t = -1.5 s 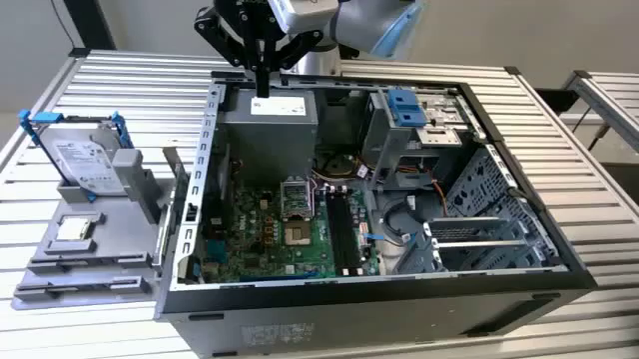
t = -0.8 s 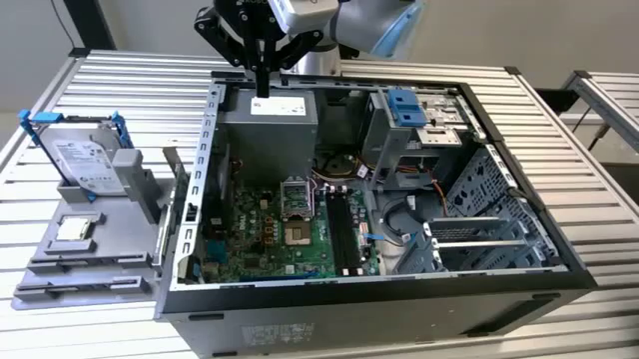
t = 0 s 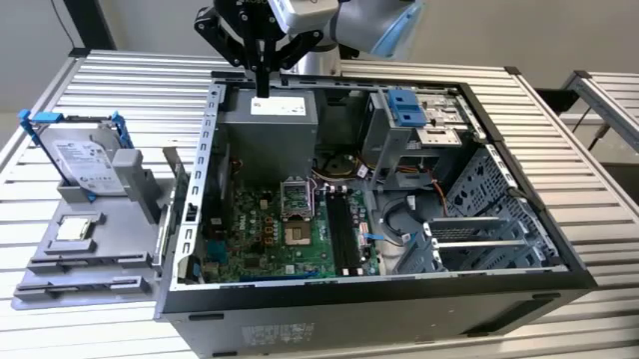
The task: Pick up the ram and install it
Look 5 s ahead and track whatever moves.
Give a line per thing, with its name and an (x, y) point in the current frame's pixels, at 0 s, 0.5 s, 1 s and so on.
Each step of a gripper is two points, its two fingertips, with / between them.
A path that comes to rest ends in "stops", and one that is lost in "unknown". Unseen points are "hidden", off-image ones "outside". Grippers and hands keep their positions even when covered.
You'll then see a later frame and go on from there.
gripper: (260, 97)/(266, 97) (259, 97)/(265, 97) (258, 97)/(264, 97) (256, 97)/(262, 97) (251, 96)/(257, 96) (246, 96)/(252, 96) (241, 96)/(247, 96) (236, 96)/(242, 96) (232, 95)/(238, 95) (226, 94)/(232, 94) (217, 94)/(223, 94)

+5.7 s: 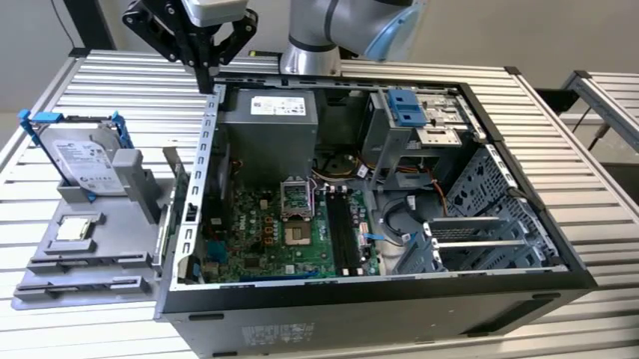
gripper: (204, 93)/(210, 93) (197, 91)/(203, 91) (189, 90)/(195, 90) (180, 89)/(186, 89) (170, 88)/(176, 88) (160, 87)/(166, 87) (148, 87)/(155, 87) (136, 86)/(143, 86) (124, 85)/(131, 85) (112, 85)/(119, 85) (99, 84)/(106, 84)

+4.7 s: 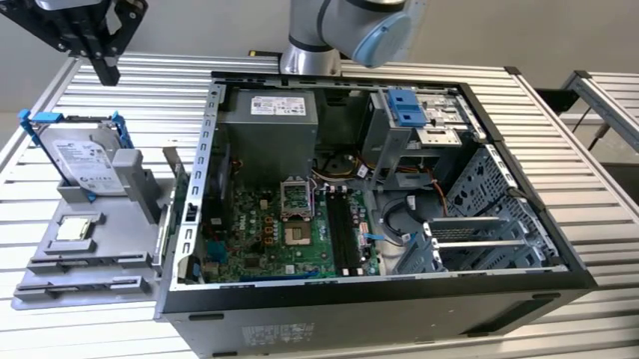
gripper: (107, 85)/(114, 85) (94, 84)/(101, 84) (80, 82)/(88, 82) (64, 81)/(72, 81) (49, 80)/(57, 80) (39, 79)/(47, 79) (31, 79)/(39, 79) (25, 84)/(33, 84) (20, 90)/(28, 90) (12, 98)/(21, 98) (5, 112)/(11, 112)

